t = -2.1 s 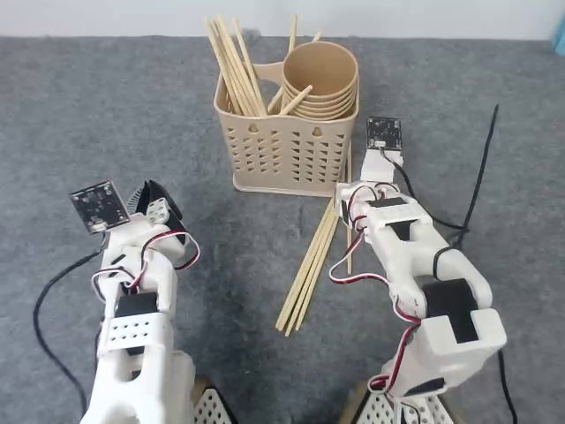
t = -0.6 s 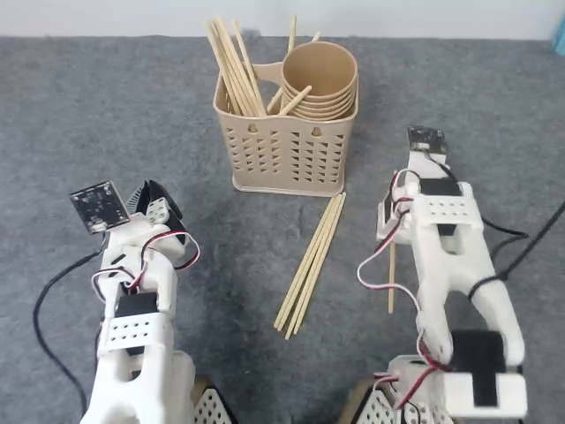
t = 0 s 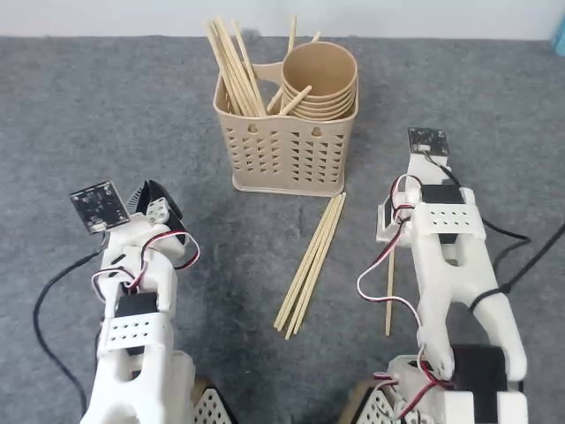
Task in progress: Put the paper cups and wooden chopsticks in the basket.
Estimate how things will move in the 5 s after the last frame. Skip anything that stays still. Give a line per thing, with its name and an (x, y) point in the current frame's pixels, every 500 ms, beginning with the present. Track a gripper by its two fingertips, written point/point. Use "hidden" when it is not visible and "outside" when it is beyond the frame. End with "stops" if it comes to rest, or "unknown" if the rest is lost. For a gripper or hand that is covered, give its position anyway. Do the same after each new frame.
wooden chopstick: (391, 261) (392, 262) (389, 266) (392, 250) (378, 186) (322, 102) (285, 55) (278, 65) (263, 79) (255, 86) (255, 86)
right gripper: (389, 210)/(402, 210) (387, 210)/(402, 211) (385, 212)/(398, 213) (395, 189)/(403, 189) (384, 120)/(395, 120) (321, 45)/(331, 45) (278, 4)/(289, 4) (263, 5)/(287, 3) (281, 2)/(313, 0) (330, 88)/(360, 89) (344, 170)/(371, 172)

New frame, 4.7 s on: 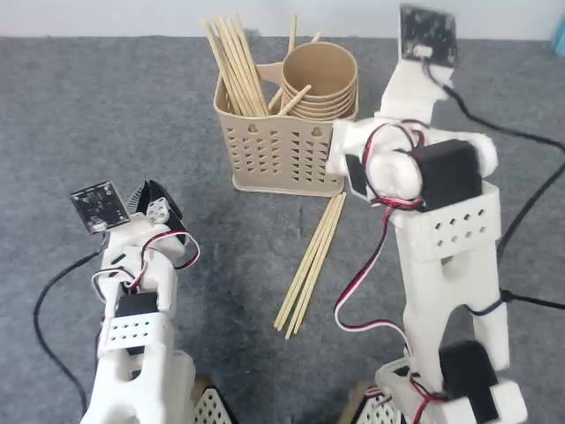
wooden chopstick: (320, 262) (320, 262) (320, 262) (323, 267) (331, 281) (340, 290) (328, 241) (304, 190) (282, 129) (261, 69) (267, 87)
wooden chopstick: (313, 267) (313, 267) (313, 266) (313, 269) (316, 281) (318, 287) stops
right gripper: (351, 146)/(381, 148) (339, 186)/(364, 188) (328, 218)/(348, 220) (328, 218)/(341, 220) (336, 228)/(344, 230) (347, 234)/(355, 236) (318, 198)/(328, 197) (293, 147)/(305, 144) (269, 82)/(281, 79) (245, 18)/(257, 15) (262, 11)/(301, 4)

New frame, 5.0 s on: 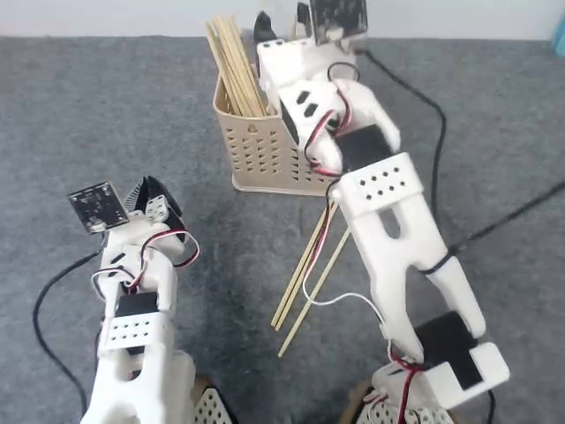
wooden chopstick: (303, 261) (303, 261) (303, 261) (303, 261) (303, 261) (303, 261) (303, 261) (303, 261) (303, 261) (295, 256) (288, 259)
wooden chopstick: (309, 262) (309, 262) (309, 262) (309, 262) (309, 262) (309, 262) (309, 262) (309, 262) (309, 262) (301, 257) (291, 260)
left gripper: (144, 178)/(149, 176) (143, 178)/(148, 176) (151, 186)/(156, 184) (165, 195)/(170, 193) (204, 209)/(212, 208) (245, 231)/(260, 235) (279, 249)/(300, 256) (287, 249)/(307, 257) (294, 244)/(312, 253) (298, 241)/(307, 246) (296, 245)/(302, 248)
right gripper: (262, 11)/(301, 4) (315, 87)/(358, 81) (374, 181)/(404, 181) (420, 261)/(440, 266) (418, 281)/(433, 285) stops

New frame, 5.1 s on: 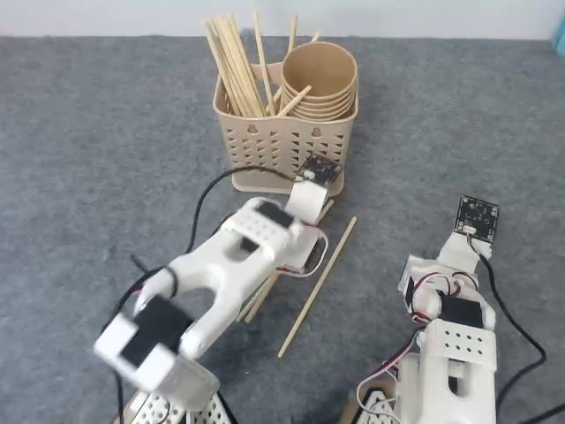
wooden chopstick: (287, 260) (284, 269) (263, 248) (223, 196) (179, 138) (182, 137) (191, 122) (216, 71) (238, 67) (246, 83) (249, 87)
left gripper: (295, 246)/(301, 249) (291, 256)/(297, 260) (270, 233)/(277, 236) (228, 187)/(236, 188) (179, 143)/(190, 140) (182, 142)/(196, 139) (190, 126)/(207, 123) (212, 49)/(226, 48) (217, 15)/(249, 14) (200, 52)/(225, 49) (222, 151)/(236, 152)

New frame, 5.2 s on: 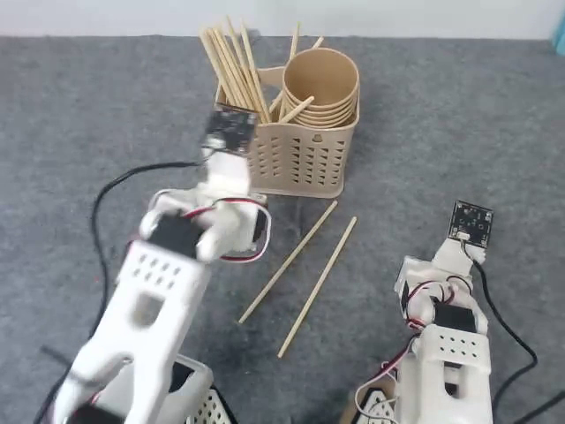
wooden chopstick: (288, 261) (288, 261) (288, 261) (284, 262) (275, 267) (266, 277) (255, 269) (232, 239) (184, 162) (178, 118) (225, 57)
left gripper: (242, 201)/(256, 205) (284, 244)/(304, 254) (285, 246)/(304, 255) (285, 242)/(298, 250) (282, 247)/(289, 251) (271, 260)/(278, 265) (261, 240)/(271, 244) (239, 203)/(252, 206) (191, 142)/(204, 142) (180, 103)/(193, 103) (223, 28)/(234, 28)

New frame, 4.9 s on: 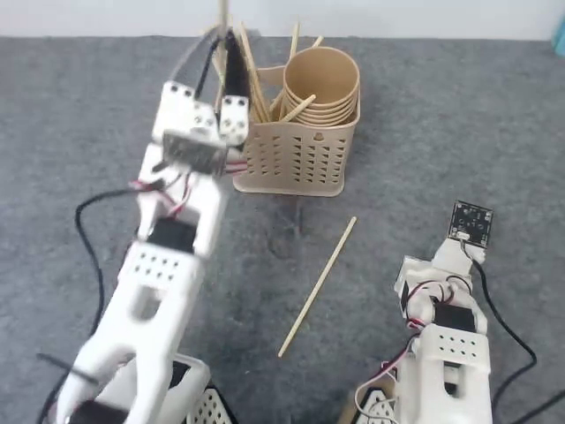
wooden chopstick: (222, 53) (237, 71) (262, 93) stops
wooden chopstick: (318, 287) (318, 287) (318, 287) (318, 287) (318, 287) (318, 287) (318, 287) (318, 287) (324, 277) (349, 236) (369, 173)
left gripper: (218, 27)/(230, 27) (242, 28)/(254, 28) (248, 42)/(283, 49) (190, 42)/(232, 42) (126, 140)/(151, 138) (138, 186)/(153, 184) (150, 201)/(163, 200) (151, 203)/(163, 202) (153, 202)/(165, 201) (162, 201)/(171, 200) (165, 201)/(173, 200)
right gripper: (415, 282)/(429, 286) (415, 282)/(429, 286) (415, 282)/(429, 286) (415, 282)/(429, 286) (415, 282)/(429, 286) (410, 282)/(425, 286) (377, 259)/(398, 263) (334, 241)/(356, 245) (348, 226)/(358, 229) (365, 183)/(375, 184) (387, 126)/(399, 128)

